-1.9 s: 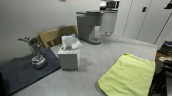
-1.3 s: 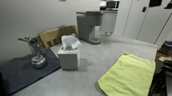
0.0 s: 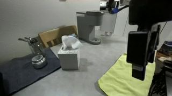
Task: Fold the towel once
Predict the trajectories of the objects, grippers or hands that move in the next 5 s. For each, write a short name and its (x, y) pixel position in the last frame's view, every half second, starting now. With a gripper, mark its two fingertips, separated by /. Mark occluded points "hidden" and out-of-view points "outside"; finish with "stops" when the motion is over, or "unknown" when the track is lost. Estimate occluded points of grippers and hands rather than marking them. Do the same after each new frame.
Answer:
gripper: (146, 61)/(138, 76) (139, 61)/(131, 74) (126, 62)/(118, 71) (125, 64)/(117, 74) (117, 71)/(110, 84) (112, 73)/(106, 87) (114, 78)/(107, 92) (117, 83)/outside (117, 81)/outside (114, 83)/outside (114, 84)/outside

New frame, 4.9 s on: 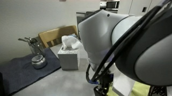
yellow-green towel: (130, 78) (130, 78) (130, 78) (130, 78) (130, 78) (130, 78) (128, 78) (129, 78) (129, 78) (130, 77) (133, 76)
gripper: (114, 84)/outside (111, 89)/outside (108, 92)/outside (108, 93)/(106, 95) (107, 91)/(107, 92) (108, 85)/(108, 85) (109, 84)/(109, 85) (116, 83)/(117, 83) (122, 75)/(122, 76) (124, 67)/(124, 67) (127, 63)/(128, 63)

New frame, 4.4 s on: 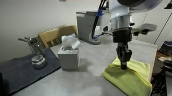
yellow-green towel: (130, 77) (132, 76) (135, 75) (139, 71) (140, 69) (141, 67) (140, 68) (137, 68) (135, 67) stops
gripper: (124, 69)/(124, 69) (126, 64)/(127, 64) (132, 60)/(132, 60) (136, 55)/(136, 55) (139, 50)/(140, 50) (140, 50)/(141, 50) (140, 54)/(140, 54) (138, 48)/(139, 48) (136, 42)/(141, 42) (138, 31)/(148, 28) (144, 17)/(154, 11)

